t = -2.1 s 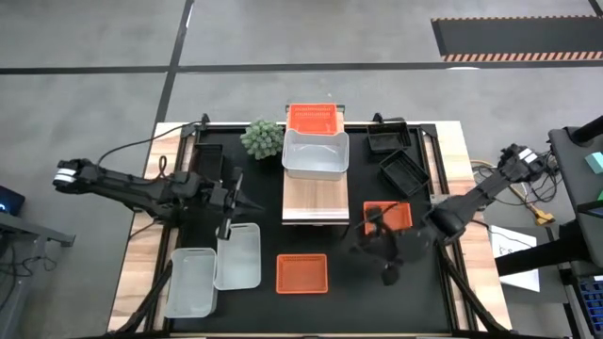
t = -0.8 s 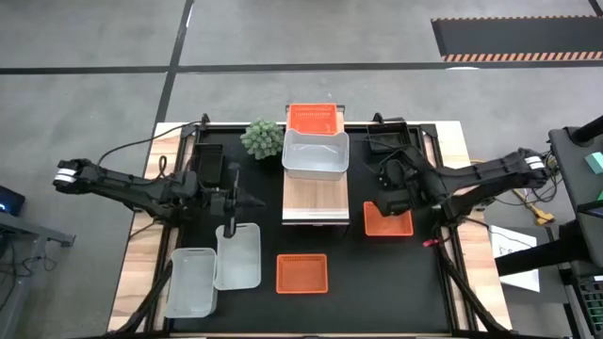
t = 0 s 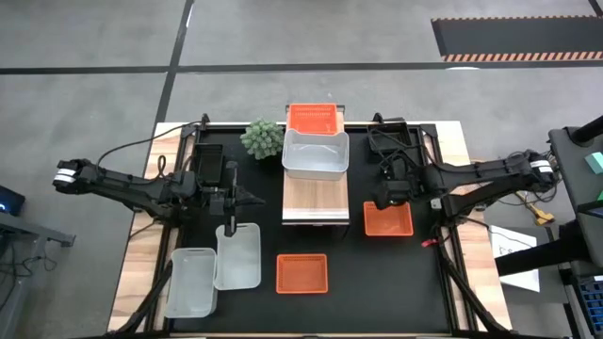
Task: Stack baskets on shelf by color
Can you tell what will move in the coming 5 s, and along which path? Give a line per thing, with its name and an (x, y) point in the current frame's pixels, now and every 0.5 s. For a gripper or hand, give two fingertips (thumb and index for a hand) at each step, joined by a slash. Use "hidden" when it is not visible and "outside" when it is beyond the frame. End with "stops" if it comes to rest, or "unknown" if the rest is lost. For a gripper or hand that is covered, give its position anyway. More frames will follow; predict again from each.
black basket: (403, 173) (403, 173) (403, 173) (403, 173) (403, 173) (402, 164) (392, 165) (368, 194) (348, 200) (334, 195) (322, 191)
right gripper: (386, 178)/(399, 169) (390, 185)/(401, 175) (391, 186)/(400, 177) (393, 184)/(397, 179) (393, 183)/(397, 180) (392, 175)/(395, 172) (385, 177)/(388, 174) (364, 208)/(365, 204) (346, 216)/(347, 211) (330, 211)/(331, 207) (316, 208)/(317, 202)

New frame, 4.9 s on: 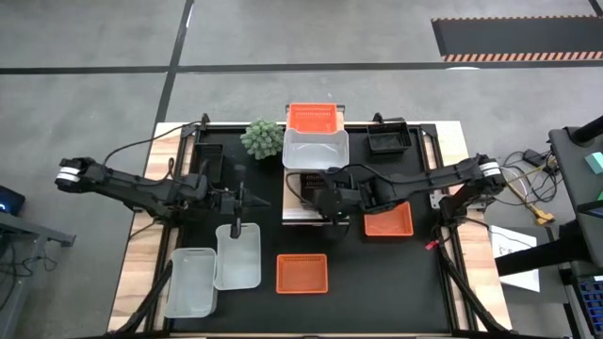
left gripper: (271, 203)/(271, 205) (273, 205)/(273, 207) (276, 207)/(276, 209) (280, 208)/(280, 210) (279, 197)/(279, 199) (282, 192)/(282, 194) (285, 189)/(285, 191) (274, 209)/(271, 217) (263, 230)/(254, 247) (265, 244)/(255, 254) (267, 258)/(255, 262)
right gripper: (318, 207)/(318, 202) (328, 201)/(329, 193) (332, 198)/(333, 191) (326, 192)/(326, 188) (334, 187)/(334, 183) (338, 193)/(338, 189) (341, 201)/(341, 196) (341, 199)/(342, 188) (348, 192)/(351, 170) stops

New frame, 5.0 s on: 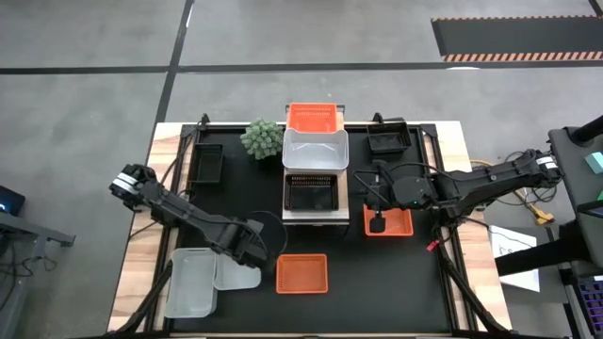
white plastic basket: (238, 256) (240, 253) (241, 250) (243, 242) (247, 214) (254, 185) (276, 151) (303, 128) (308, 130) (310, 138) (312, 145)
white plastic basket: (192, 282) (192, 282) (192, 281) (193, 280) (200, 277) (204, 275) stops
left gripper: (267, 258)/(255, 262) (266, 256)/(257, 259) (265, 254)/(259, 256) (263, 248)/(259, 250) (253, 227)/(252, 230) (249, 206)/(250, 208) (271, 179)/(272, 181) (299, 155)/(299, 158) (304, 156)/(304, 159) (305, 154)/(305, 160) (303, 151)/(303, 160)

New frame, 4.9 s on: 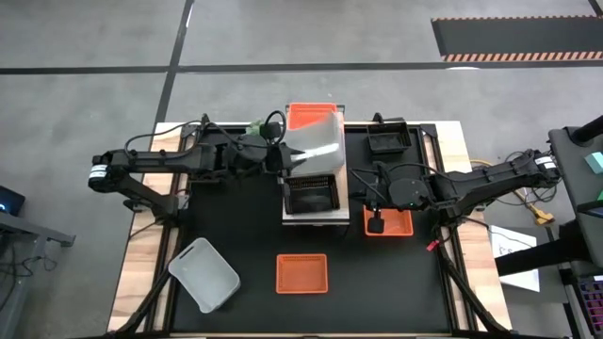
left gripper: (305, 152)/(305, 160) (295, 148)/(296, 160) (273, 166)/(275, 179) (271, 163)/(273, 177) (271, 160)/(274, 174) (281, 156)/(284, 169) (283, 153)/(286, 166) stops
right gripper: (348, 196)/(351, 169) (350, 191)/(354, 167) (339, 171)/(343, 161) (330, 169)/(332, 158) (323, 167)/(324, 155) (322, 167)/(323, 156) (319, 170)/(320, 161) (318, 170)/(318, 165) (313, 166)/(314, 162) stops

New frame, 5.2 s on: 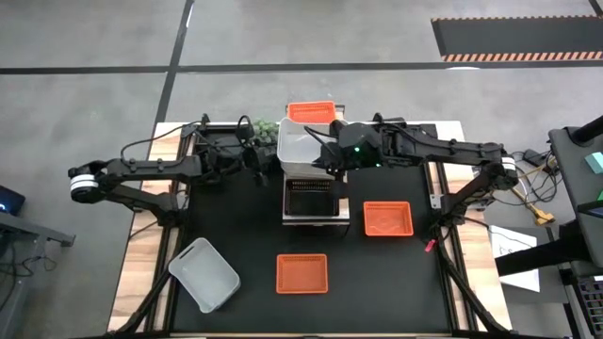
left gripper: (280, 150)/(283, 165) (281, 153)/(283, 166) (281, 156)/(282, 168) (278, 161)/(278, 170) (281, 165)/(281, 169) (282, 165)/(282, 169) (281, 164)/(281, 170) (266, 186)/(265, 197) (261, 183)/(261, 194) (257, 179)/(257, 192) (254, 176)/(254, 189)
right gripper: (311, 166)/(312, 162) (312, 169)/(313, 163) (317, 172)/(318, 162) (342, 172)/(344, 157) (352, 167)/(353, 158) (350, 159)/(351, 153) (358, 155)/(359, 151) (363, 171)/(367, 161) (367, 163)/(371, 152) (372, 154)/(375, 142) (377, 153)/(380, 141)
human hand: outside outside outside outside outside (50, 316)/(57, 329) (52, 198)/(72, 212) (72, 111)/(82, 128) outside outside outside

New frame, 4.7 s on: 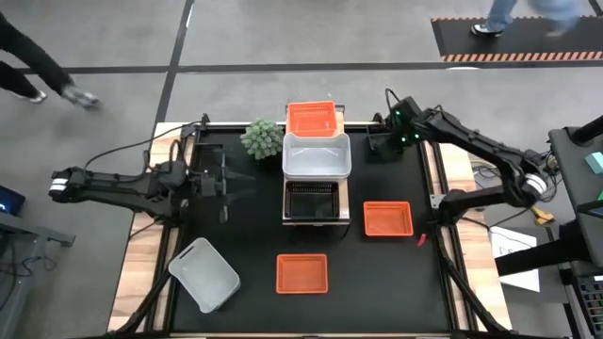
black basket: (388, 138) (388, 138) (388, 138) (388, 138) (395, 132) (387, 153) (379, 175) (354, 182) (325, 187) (316, 191) (313, 193)
left gripper: (255, 178)/(255, 191) (253, 175)/(253, 188) (255, 176)/(256, 189) (255, 176)/(256, 189) (256, 177)/(256, 190) (257, 178)/(258, 191) (258, 180)/(259, 191) (260, 182)/(259, 193) (262, 184)/(260, 195) (267, 189)/(264, 200) (273, 192)/(269, 204)
right gripper: (374, 151)/(377, 138) (380, 155)/(382, 142) (381, 155)/(382, 145) (384, 153)/(384, 150) (390, 148)/(391, 144) (381, 169)/(382, 165) (372, 191)/(373, 187) (349, 199)/(350, 195) (323, 203)/(323, 200) (314, 207)/(314, 204) (312, 210)/(312, 206)

